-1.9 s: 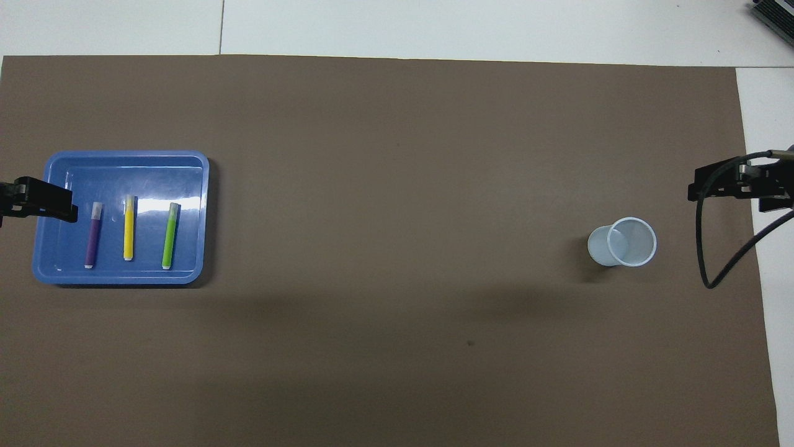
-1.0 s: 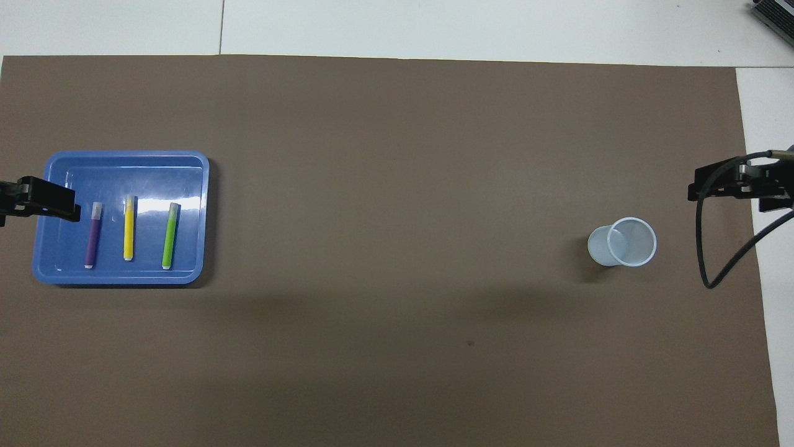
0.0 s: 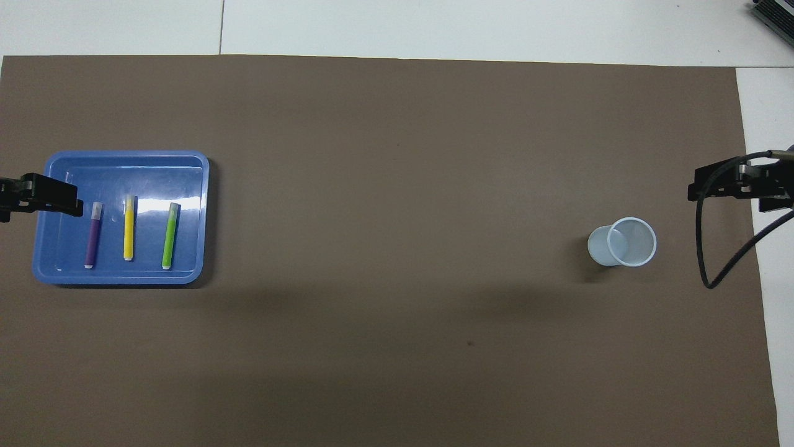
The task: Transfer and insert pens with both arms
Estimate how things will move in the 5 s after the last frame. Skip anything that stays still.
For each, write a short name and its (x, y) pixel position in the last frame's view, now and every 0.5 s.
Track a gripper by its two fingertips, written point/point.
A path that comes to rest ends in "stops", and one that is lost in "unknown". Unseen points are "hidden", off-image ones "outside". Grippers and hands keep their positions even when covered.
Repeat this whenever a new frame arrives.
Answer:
robot's left gripper: (74, 208)/(4, 214) (93, 217)/(30, 224) (111, 226)/(51, 232) (131, 232)/(75, 237) (152, 221)/(101, 226) (169, 216)/(122, 220) (184, 217)/(140, 221) (186, 225)/(146, 229) (185, 227)/(153, 229) (175, 226)/(168, 227) (174, 225)/(167, 226)

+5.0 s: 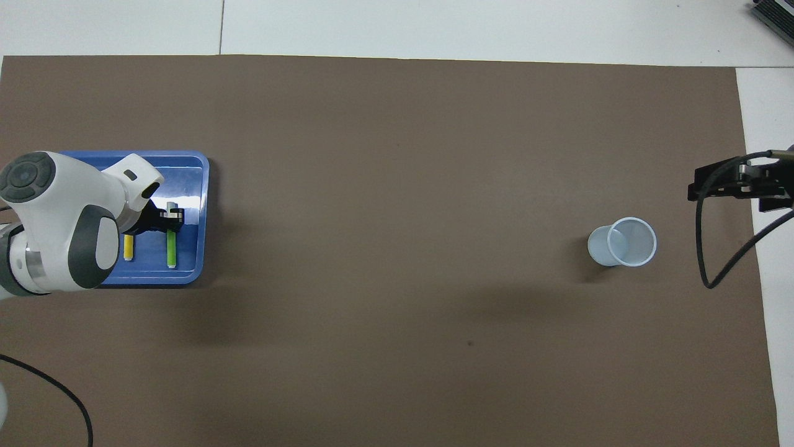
green pen: (171, 235) (159, 217) (151, 196) (183, 165) (211, 171) (254, 185) (278, 198) (285, 209) (291, 218) (294, 221) (295, 223)
robot's left gripper: (175, 226)/(167, 226) (158, 200)/(149, 202) (151, 164)/(144, 169) (176, 150)/(171, 158) (221, 158)/(219, 168) (247, 181)/(246, 192) (264, 187)/(263, 198) (274, 206)/(274, 217) (276, 211)/(276, 222) (281, 217)/(281, 228) (284, 219)/(284, 231)
robot's right gripper: (761, 205)/(694, 194) (761, 205)/(694, 194) (761, 205)/(694, 194) (760, 212)/(693, 202) (740, 231)/(670, 229) (691, 234)/(627, 234) (581, 221)/(528, 212) (480, 232)/(432, 207) (429, 236)/(386, 203) (360, 249)/(322, 206) (336, 234)/(306, 190)

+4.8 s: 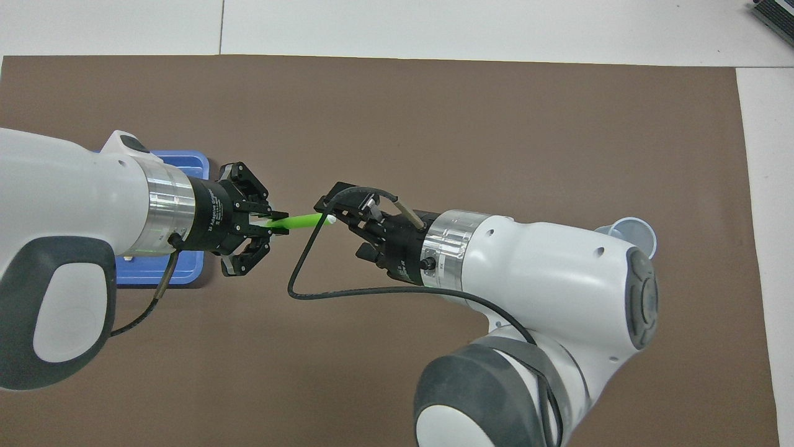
green pen: (294, 222) (296, 225) (296, 225) (293, 223) (290, 222) (291, 222) (295, 223) (357, 233) (422, 244) (562, 242) (600, 235)
robot's left gripper: (282, 218)/(282, 229) (286, 220)/(286, 231) (285, 219)/(286, 231) (282, 217)/(283, 229) (281, 215)/(282, 227) (281, 214)/(282, 228) (285, 199)/(288, 252) (293, 243)/(272, 291) (222, 267)/(184, 288) (125, 260)/(88, 266) (117, 250)/(82, 252)
robot's right gripper: (355, 240)/(321, 196) (316, 237)/(287, 193) (309, 232)/(287, 198) (302, 223)/(292, 208) (301, 221)/(295, 212) (301, 221)/(295, 212) (305, 220)/(298, 212) (372, 227)/(364, 223) (472, 243)/(463, 245) (581, 232)/(573, 238) (618, 223)/(612, 230)

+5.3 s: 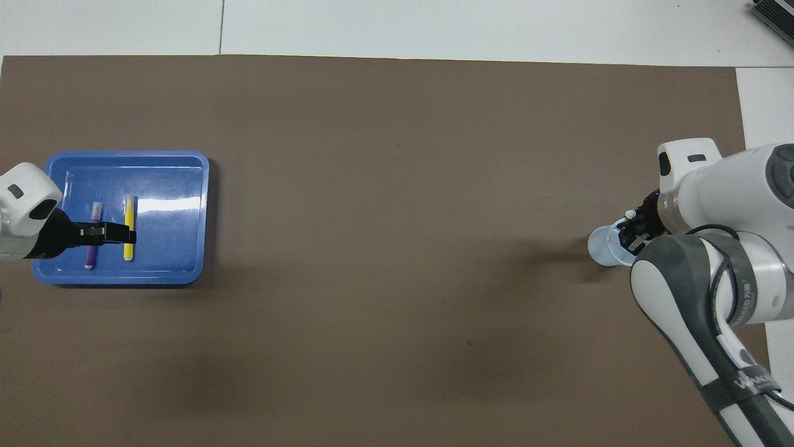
yellow pen: (129, 228) (129, 228) (129, 228) (129, 228) (129, 228) (126, 224) (124, 219) (125, 205) (153, 188) (200, 178) (240, 189)
robot's left gripper: (131, 236)/(97, 238) (126, 223)/(93, 224) (131, 216)/(100, 218) (138, 214)/(108, 216) (135, 215)/(115, 216) (128, 215)/(121, 215) (126, 204)/(118, 206) (128, 187)/(121, 193) (150, 171)/(147, 180) (196, 170)/(197, 180) (235, 192)/(237, 203)
robot's right gripper: (628, 221)/(622, 229) (632, 224)/(618, 242) (651, 214)/(619, 252) (610, 224)/(574, 255) (563, 241)/(520, 258) (538, 254)/(493, 260) (521, 259)/(476, 253) (485, 263)/(443, 245) (442, 264)/(403, 237) (393, 260)/(362, 221) (359, 260)/(332, 215)

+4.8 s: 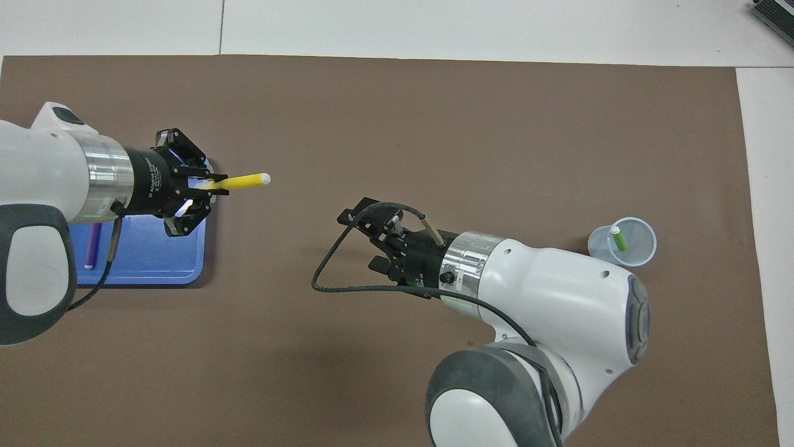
yellow pen: (233, 184) (253, 200) (267, 216) (273, 221) (273, 223) (272, 226) (272, 227) (270, 227) (270, 226) (316, 236) (427, 254)
robot's left gripper: (228, 186)/(230, 196) (252, 205)/(254, 215) (262, 214)/(264, 224) (260, 218)/(262, 229) (260, 220)/(262, 231) (259, 222)/(261, 233) (259, 224)/(261, 235) (258, 223)/(259, 234) (254, 209)/(259, 247) (245, 212)/(233, 268) (151, 229)/(119, 267)
robot's right gripper: (365, 261)/(337, 217) (320, 262)/(295, 214) (302, 248)/(276, 199) (300, 234)/(280, 193) (294, 229)/(279, 198) (285, 234)/(271, 208) (282, 228)/(273, 213) (281, 227)/(275, 216) (284, 223)/(278, 213) (326, 231)/(317, 224) (432, 253)/(421, 254)

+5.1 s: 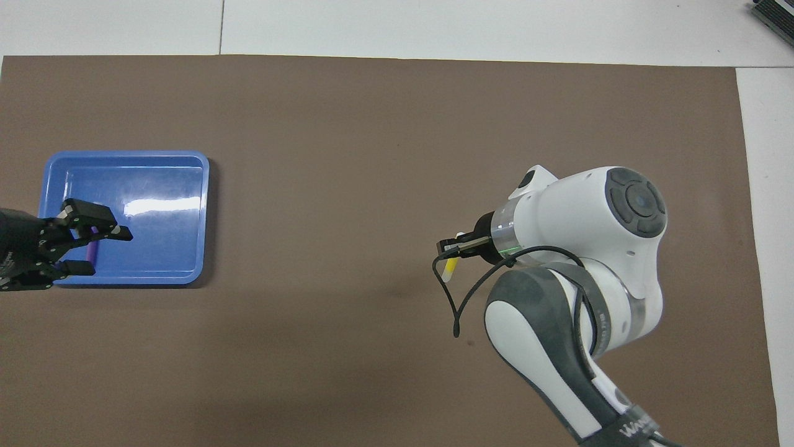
yellow pen: (453, 258) (551, 255) (612, 238) (625, 231) (627, 231) (627, 237) hidden hidden (627, 242) (627, 242) hidden
purple pen: (93, 235) (93, 235) (93, 235) (93, 235) (93, 235) (93, 235) (93, 235) (94, 235) (98, 229) (109, 221) (117, 220)
robot's left gripper: (128, 232)/(93, 266) (77, 251)/(32, 266) (77, 242)/(36, 249) (92, 229)/(53, 233) (101, 228)/(65, 229) (104, 226)/(73, 228) (104, 223)/(78, 224) (95, 221)/(87, 221) (102, 216)/(94, 218) (104, 206)/(96, 210) (126, 195)/(121, 203)
robot's right gripper: (454, 251)/(444, 252) (547, 250)/(538, 256) (618, 228)/(610, 237) (629, 209)/(621, 218) (637, 218)/(630, 227) (633, 222)/(624, 232) (644, 205)/(611, 242) (616, 209)/(579, 241) (601, 219)/(560, 243) (577, 228)/(533, 244) (555, 239)/(510, 242)

